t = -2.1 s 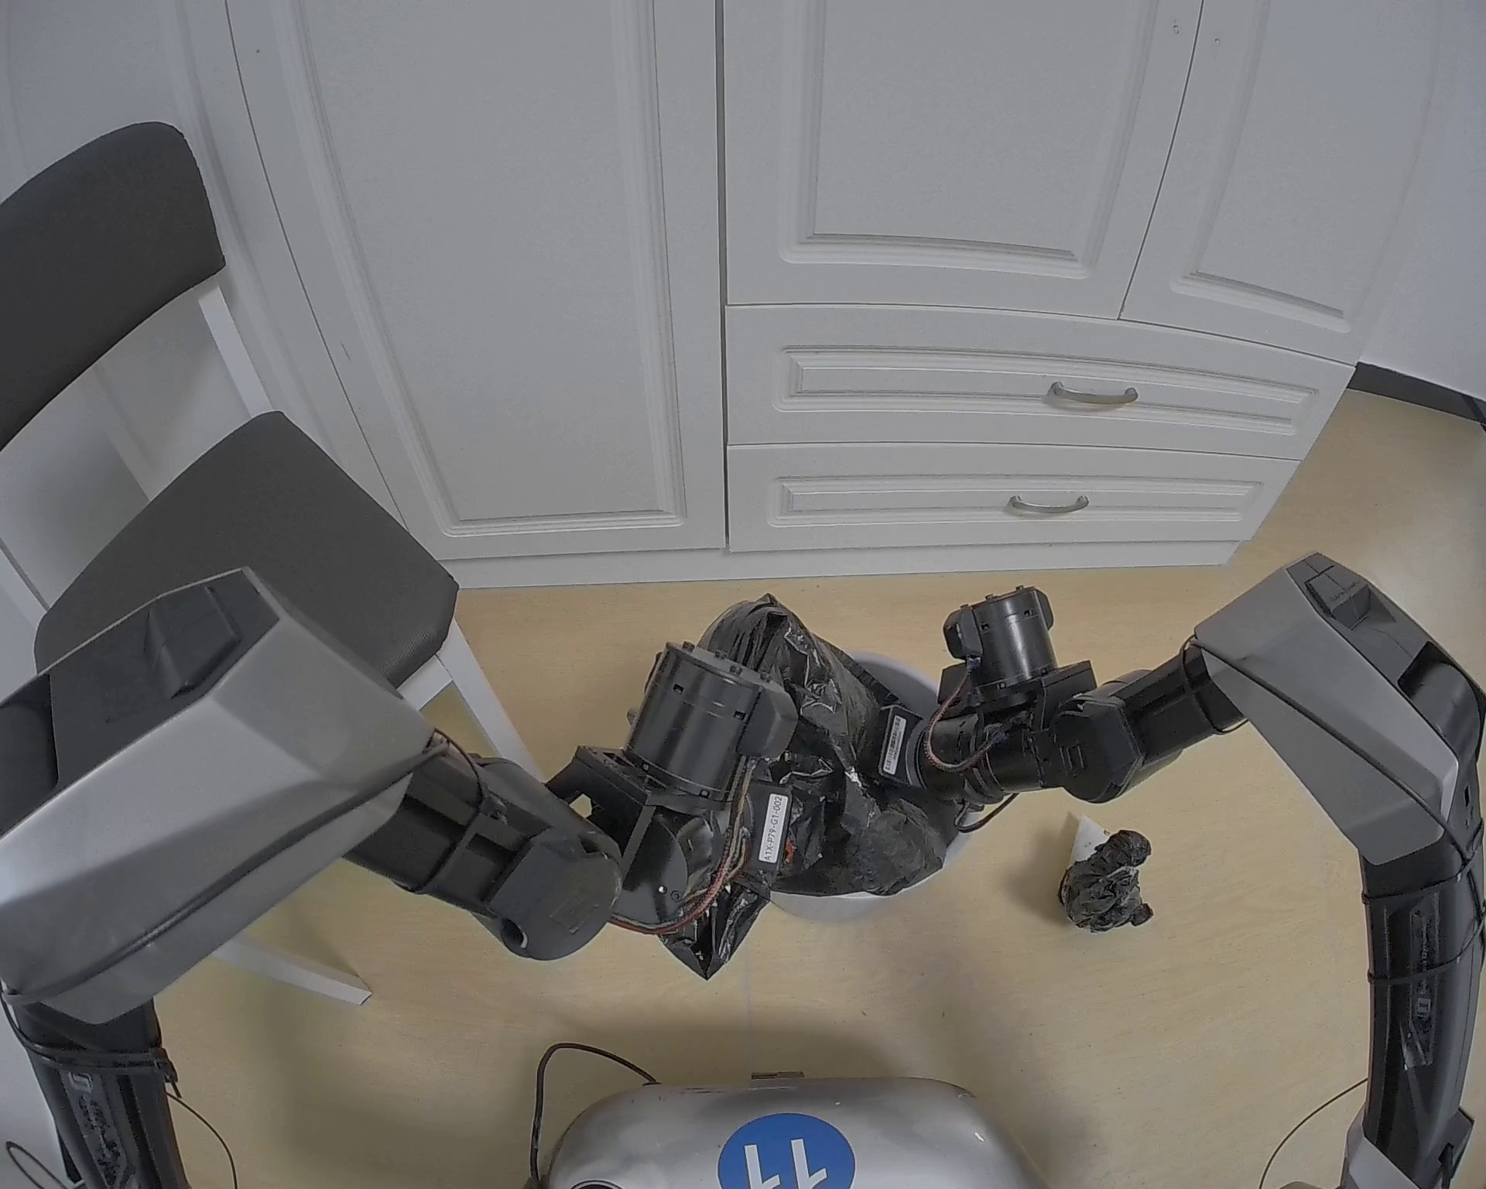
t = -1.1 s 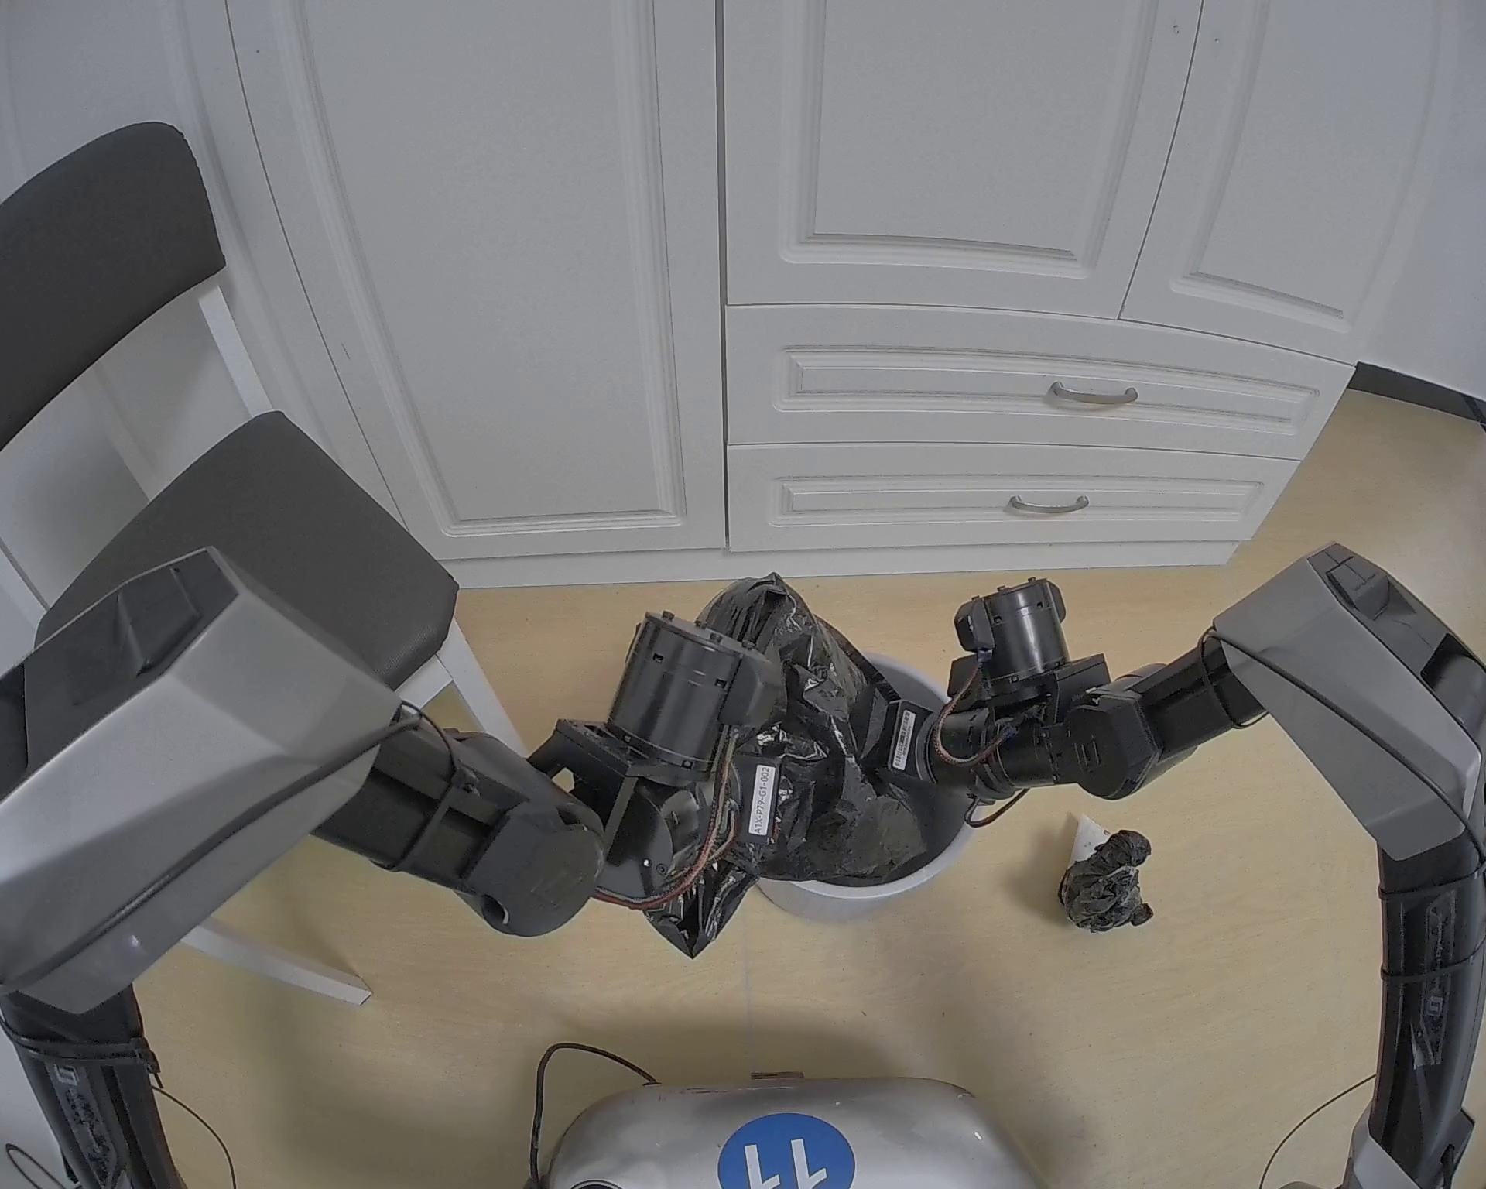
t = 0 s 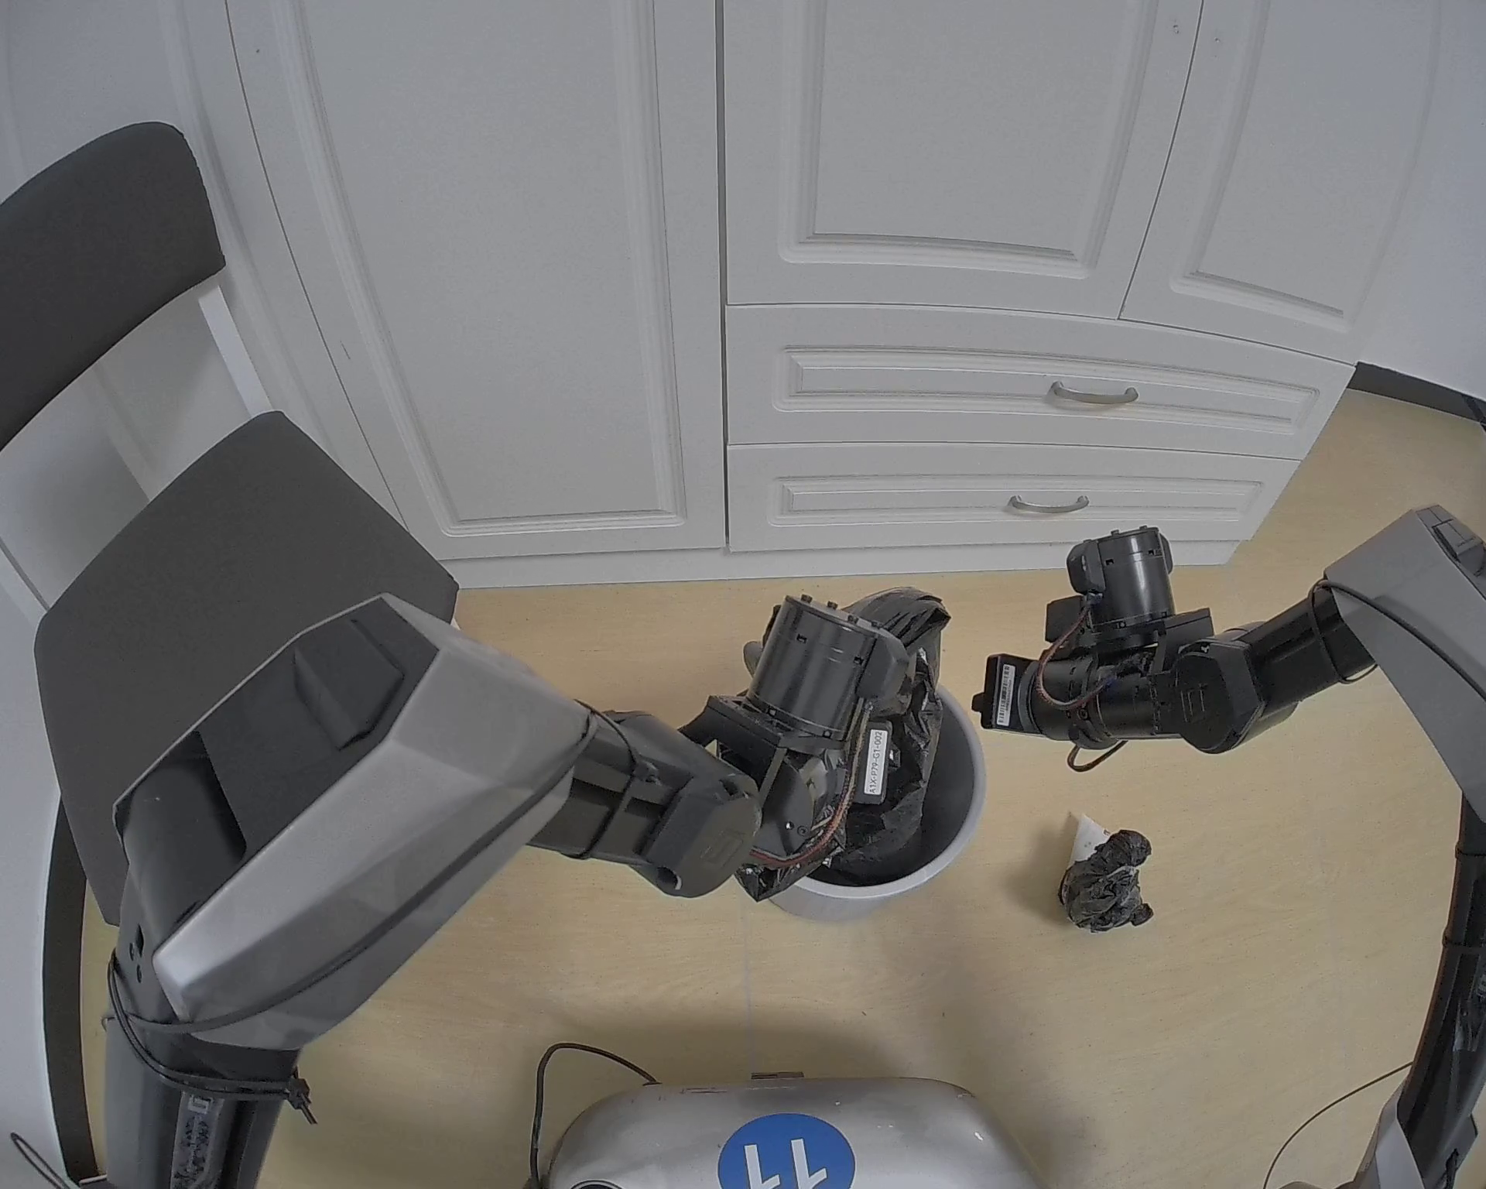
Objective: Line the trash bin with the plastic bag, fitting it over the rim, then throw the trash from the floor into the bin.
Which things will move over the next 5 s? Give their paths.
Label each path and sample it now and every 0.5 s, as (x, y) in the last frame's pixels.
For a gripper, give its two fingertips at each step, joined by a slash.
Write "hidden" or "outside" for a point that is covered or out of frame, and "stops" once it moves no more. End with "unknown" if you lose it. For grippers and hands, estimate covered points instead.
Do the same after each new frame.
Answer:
robot's left gripper: (822, 733)/(829, 734) (838, 747)/(845, 748) (800, 756)/(832, 762) (728, 734)/(857, 758) (679, 748)/(813, 768) (689, 723)/(816, 734) (741, 721)/(755, 722) (738, 711)/(745, 712) (734, 711)/(741, 712) (728, 715)/(736, 715) (720, 720)/(727, 720)
robot's right gripper: (977, 706)/(982, 707) (988, 701)/(993, 701) (975, 708)/(979, 709) (967, 712)/(971, 712) (938, 707)/(943, 707) (956, 710)/(961, 710) (961, 696)/(966, 697) (929, 694)/(1009, 711) (954, 724)/(1042, 726) (934, 710)/(1016, 735) (970, 721)/(974, 722)

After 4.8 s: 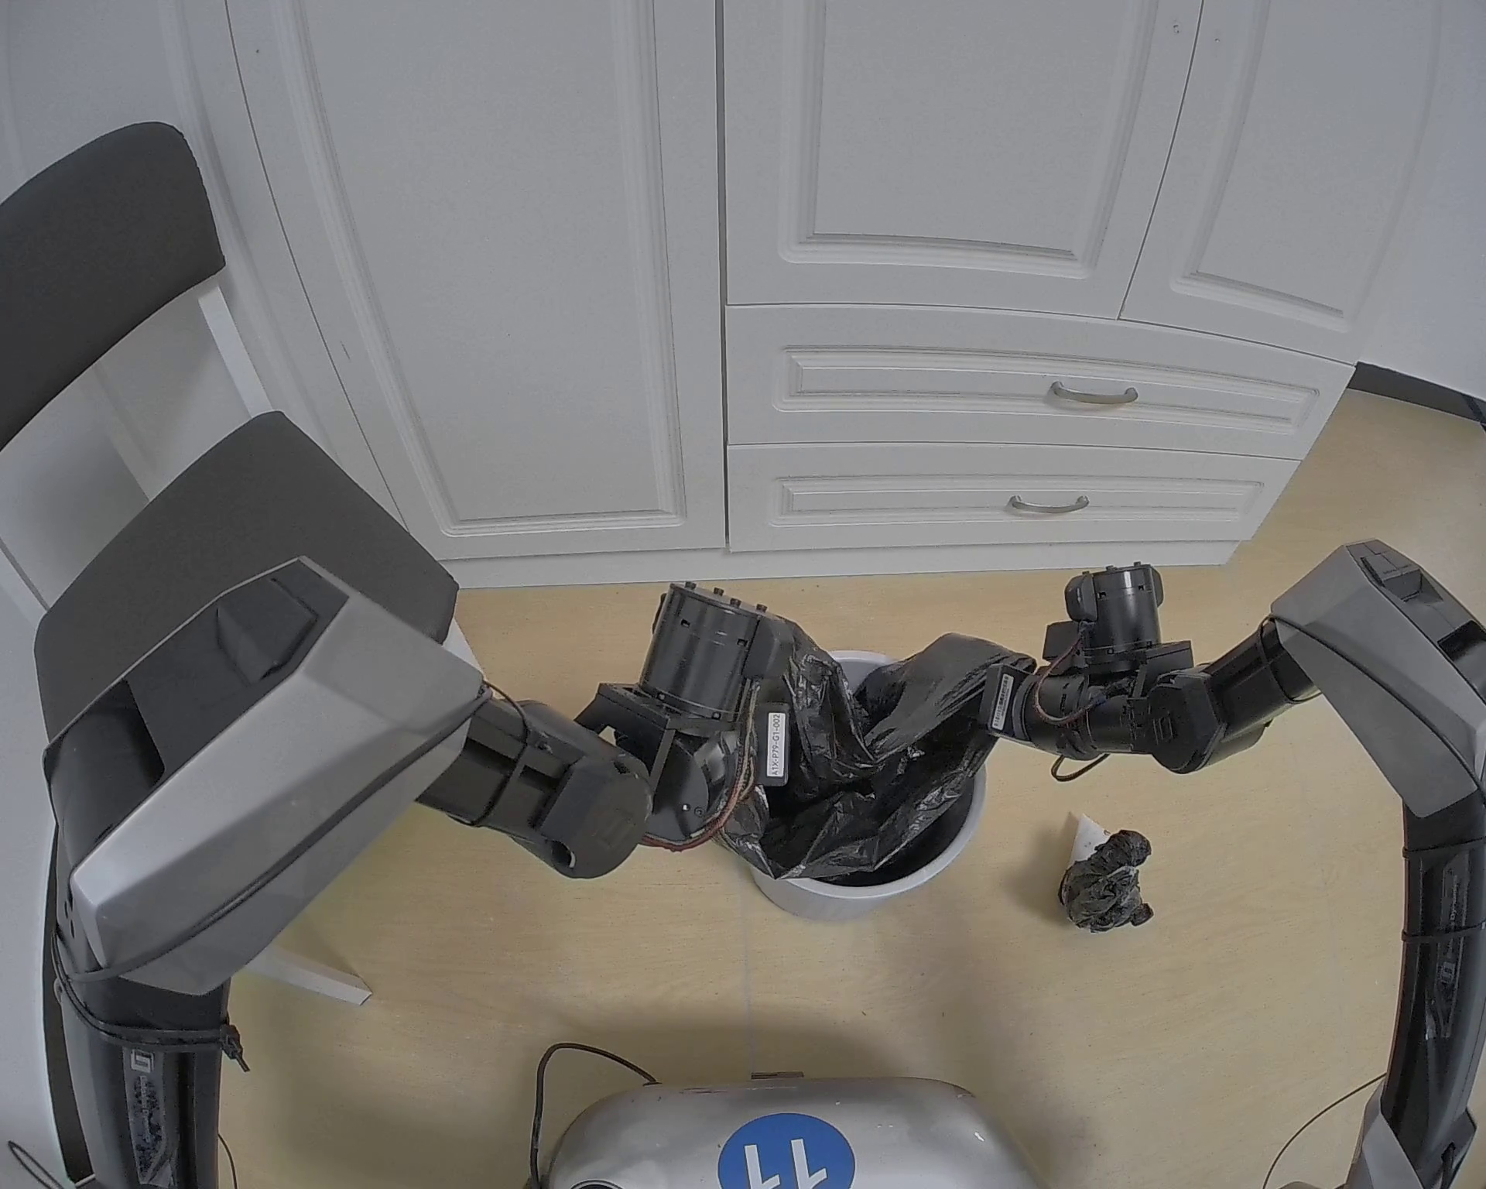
black plastic bag: (859, 752) (859, 750) (868, 755) (864, 794) (860, 824) (855, 835) (856, 832) (847, 835) (849, 836) (848, 836) (837, 793)
robot's left gripper: (724, 721)/(731, 721) (701, 716)/(708, 716) (652, 753)/(659, 753) (650, 807)/(657, 807) (641, 864)/(648, 866) (665, 866)/(671, 867) (675, 841)/(682, 842) (663, 840)/(677, 842) (602, 836)/(723, 846) (597, 826)/(718, 834) (578, 779)/(696, 778)
robot's right gripper: (955, 710)/(987, 720) (993, 729)/(998, 730) (1046, 758)/(1051, 757) (1059, 804)/(1063, 802) (1056, 840)/(1060, 837) (1030, 815)/(1034, 813) (998, 858)/(1080, 800) (962, 865)/(1043, 775) (933, 844)/(993, 737) (943, 770)/(946, 766) (919, 672)/(924, 669)

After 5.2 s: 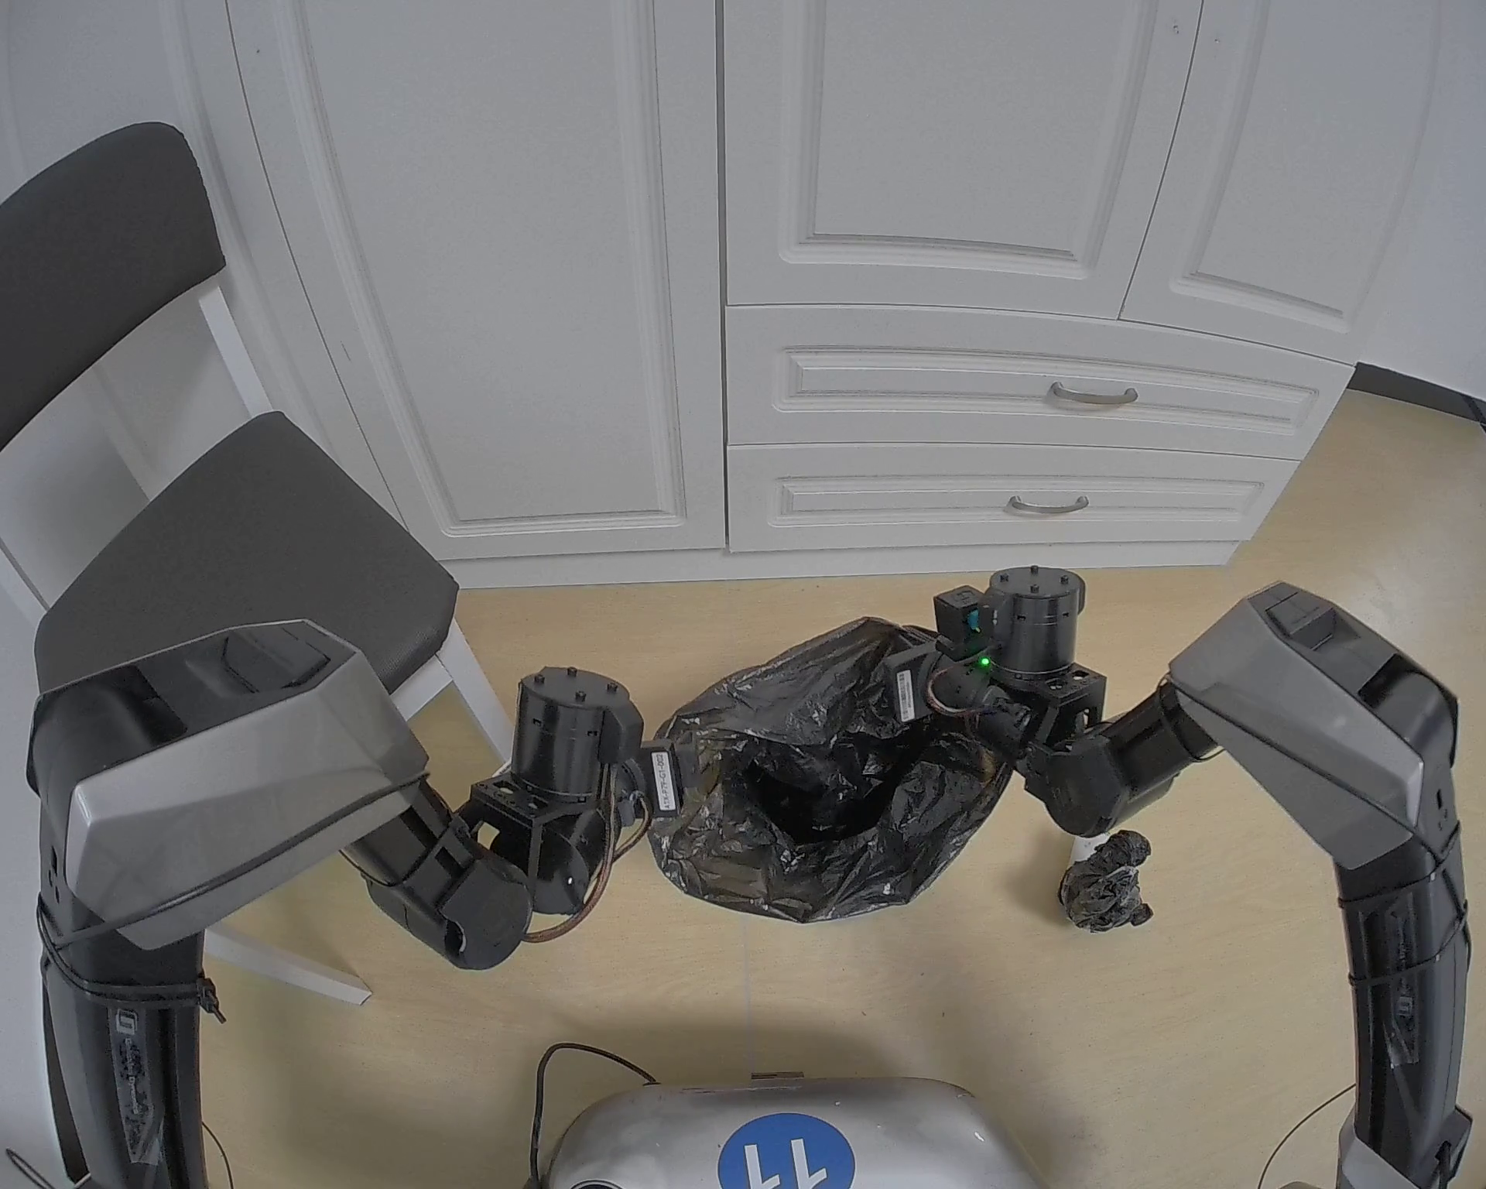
black plastic bag: (831, 771) (808, 738) (817, 746) (845, 778) (847, 778) (845, 773) (849, 763) (853, 756) (855, 764) (857, 771) (845, 752)
robot's left gripper: (571, 747)/(687, 739) (564, 705)/(675, 690) (567, 700)/(679, 685) (590, 712)/(705, 701) (633, 730)/(747, 733) (619, 696)/(727, 696) (595, 674)/(698, 669) (591, 674)/(694, 668) (610, 705)/(723, 709) (654, 754)/(767, 770) (599, 713)/(706, 719)
robot's right gripper: (899, 635)/(904, 633) (864, 592)/(870, 591) (830, 614)/(923, 605) (940, 678)/(1031, 655) (953, 670)/(1042, 650) (960, 663)/(1045, 650) (954, 646)/(1036, 644) (966, 637)/(1047, 642) (943, 650)/(1027, 654) (934, 702)/(1017, 697) (957, 661)/(1043, 658)

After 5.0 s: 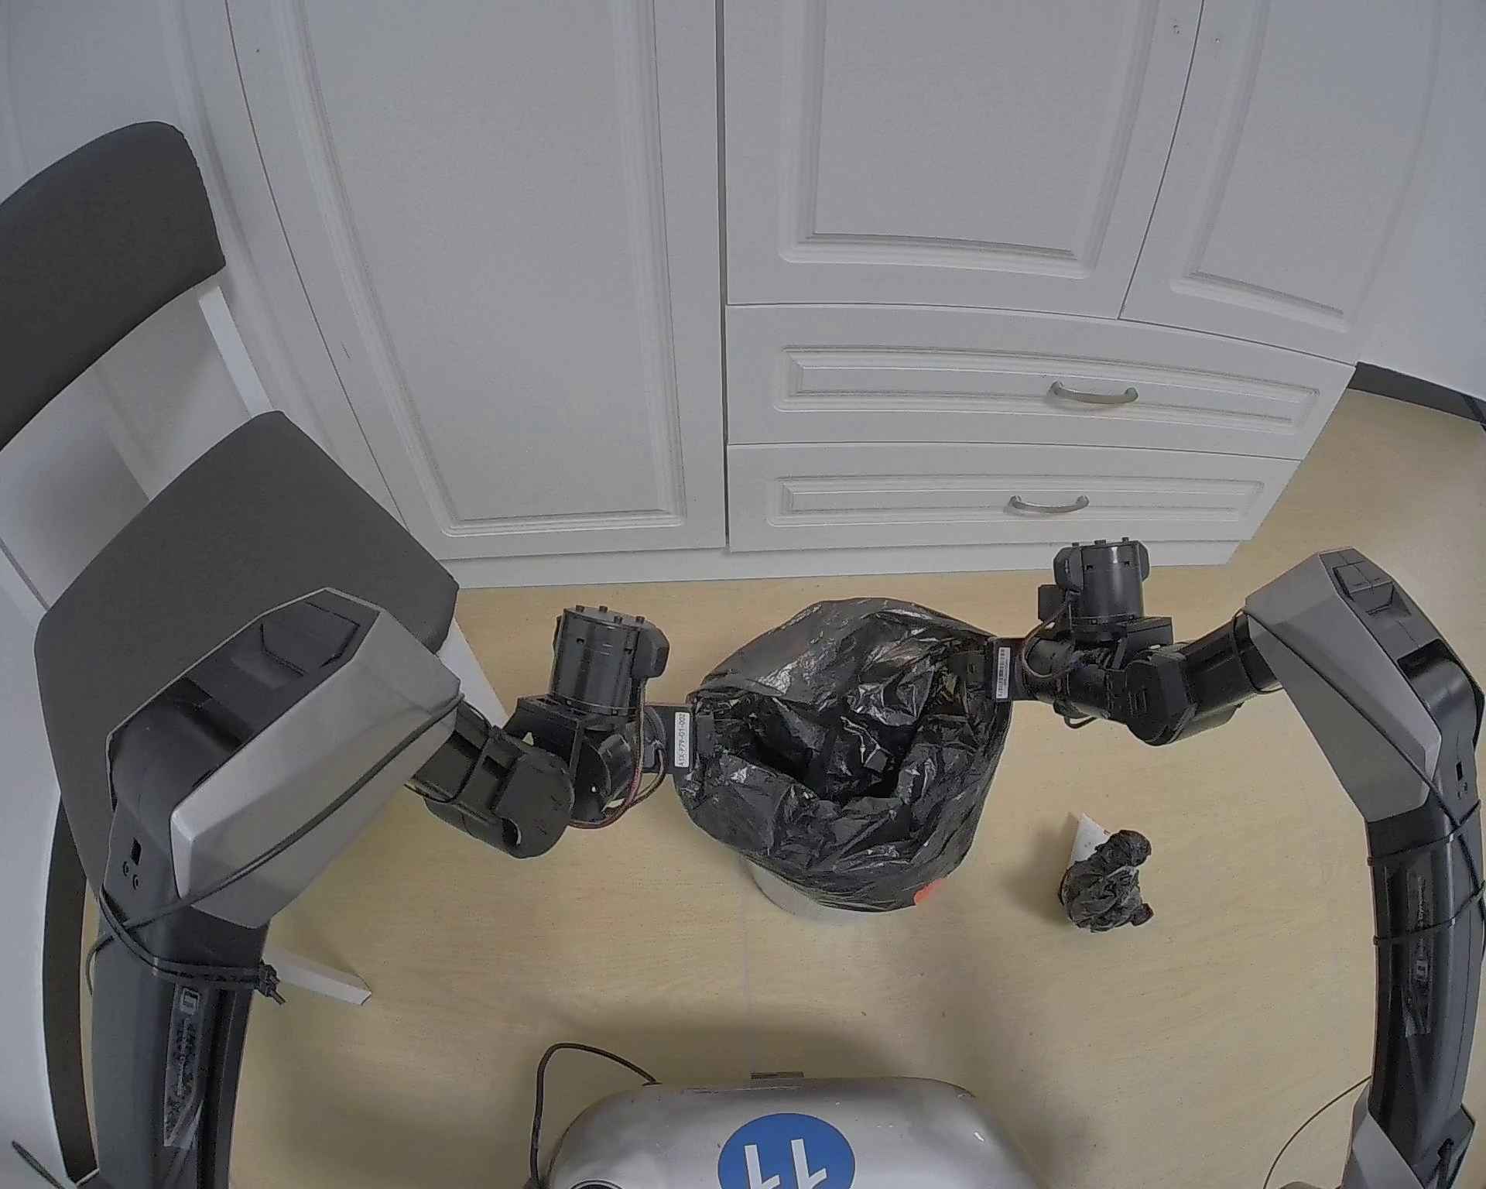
black plastic bag: (845, 752) (847, 757) (852, 764) (852, 766) (851, 769) (849, 772) (848, 768) (846, 772) (838, 779) (837, 788) (844, 801)
robot's left gripper: (599, 713)/(706, 719) (600, 707)/(707, 712) (608, 712)/(720, 720) (627, 696)/(740, 704) (630, 705)/(738, 711) (627, 701)/(731, 705) (622, 691)/(724, 693) (625, 700)/(726, 700) (609, 721)/(707, 722) (599, 712)/(700, 713) (619, 695)/(721, 696)
robot's right gripper: (957, 661)/(1043, 658) (953, 673)/(1039, 669) (954, 665)/(1041, 659) (958, 653)/(1044, 650) (960, 654)/(1043, 659) (954, 675)/(1034, 683) (946, 672)/(1024, 686) (946, 677)/(1023, 692) (943, 704)/(1020, 717) (947, 690)/(1025, 703) (923, 675)/(1002, 694)

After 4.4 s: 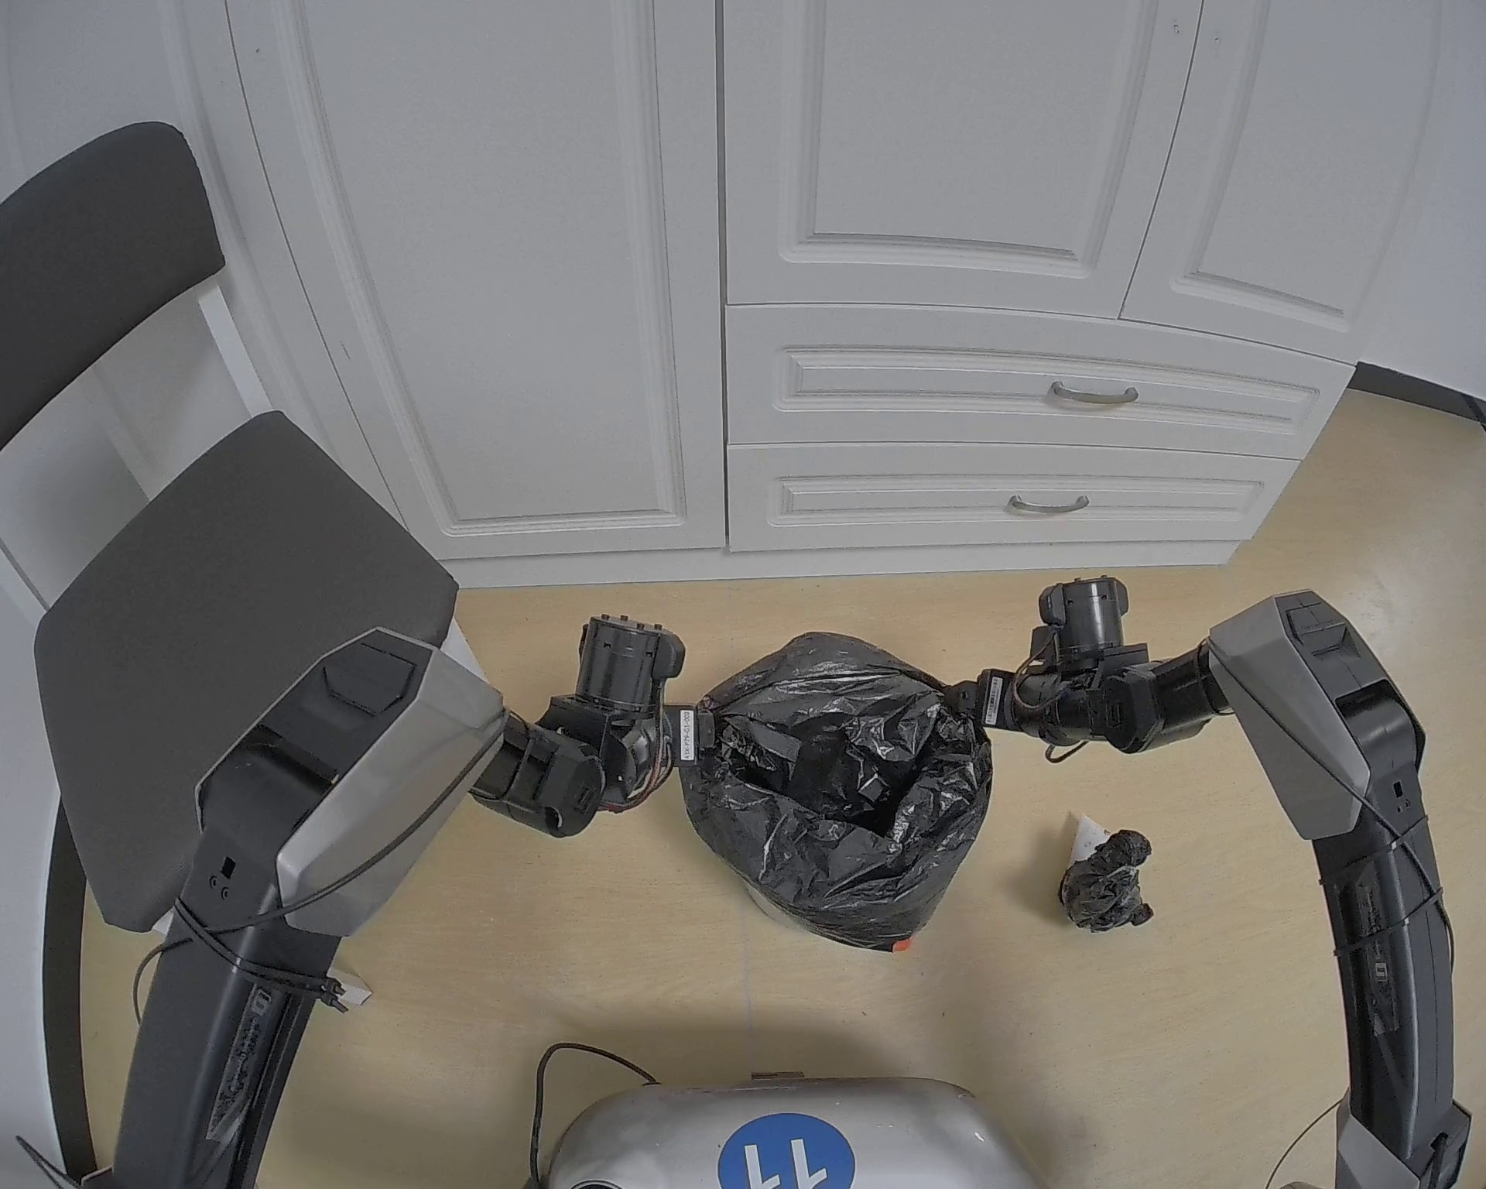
black plastic bag: (836, 785) (843, 798) (850, 812) (855, 820) (857, 821) (859, 822) (854, 831) (892, 837) (930, 843) stops
light grey trash bin: (836, 799) (840, 804) (845, 810) (848, 814) (850, 816) (852, 817) (861, 834) (891, 840) (921, 845) stops
robot's left gripper: (601, 717)/(701, 718) (610, 689)/(714, 689) (621, 731)/(719, 735) (608, 713)/(707, 715) (553, 742)/(660, 744) (493, 728)/(609, 723) (489, 729)/(604, 723) (491, 733)/(607, 727) (490, 749)/(606, 744) (486, 757)/(603, 752) (485, 772)/(603, 768)
robot's right gripper: (945, 699)/(1023, 712) (926, 668)/(1005, 687) (924, 698)/(1002, 715) (936, 684)/(1019, 695) (958, 829)/(1037, 772) (961, 885)/(1033, 819) (960, 833)/(1039, 788) (929, 714)/(1014, 706) (1009, 724)/(1091, 700) (1044, 709)/(1127, 680) (1003, 825)/(1092, 784)

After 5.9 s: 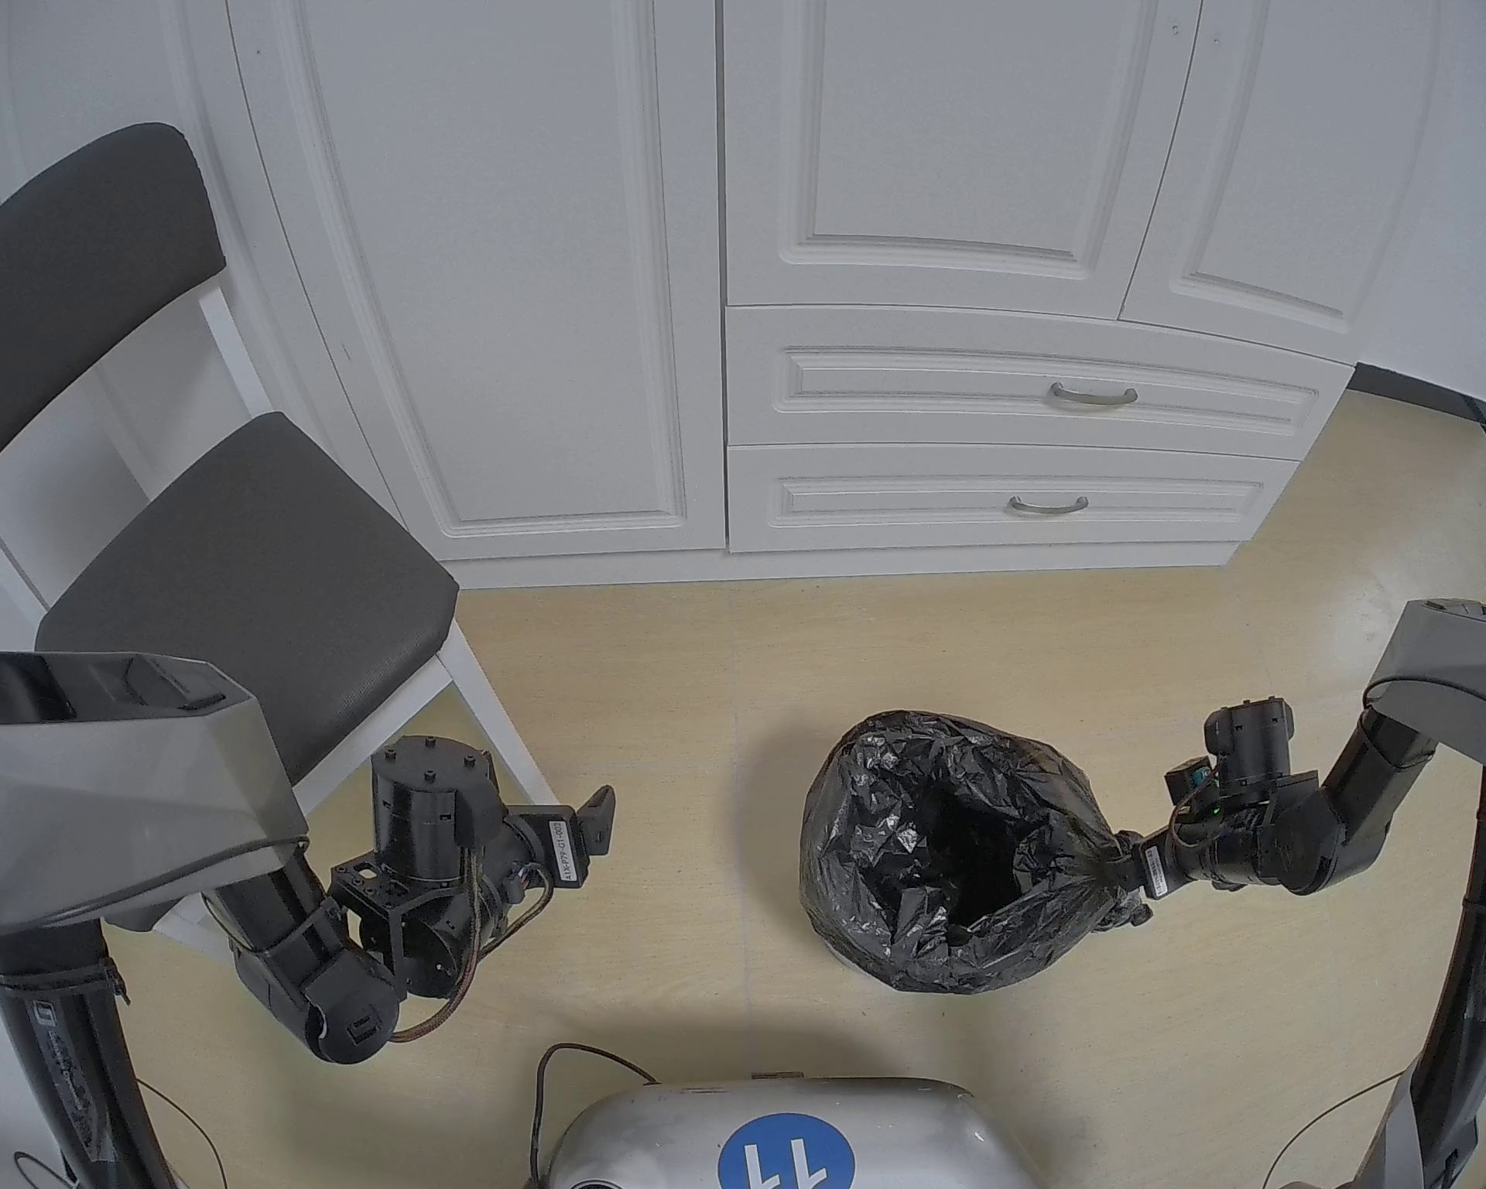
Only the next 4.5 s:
crumpled black and white trash: (1105, 878) (1105, 878) (1105, 878) (1105, 878) (1105, 878) (1105, 878) (1100, 889) (1129, 831) (1121, 769) (1064, 758)
robot's left gripper: (487, 796)/(606, 796) (489, 799)/(607, 799) (490, 807)/(609, 808) (481, 818)/(600, 818) (476, 818)/(595, 817) (478, 832)/(591, 824) (487, 839)/(600, 831) (489, 840)/(601, 833) (487, 834)/(599, 826) (487, 828)/(601, 820)
robot's right gripper: (1110, 866)/(1192, 822) (1066, 851)/(1146, 826) (1064, 841)/(1142, 818) (1111, 830)/(1184, 806) (1069, 847)/(1137, 824) (1063, 873)/(1127, 843) (1070, 892)/(1098, 877) (1124, 814)/(1127, 813) (1131, 738)/(1134, 737) (1071, 724)/(1074, 722)

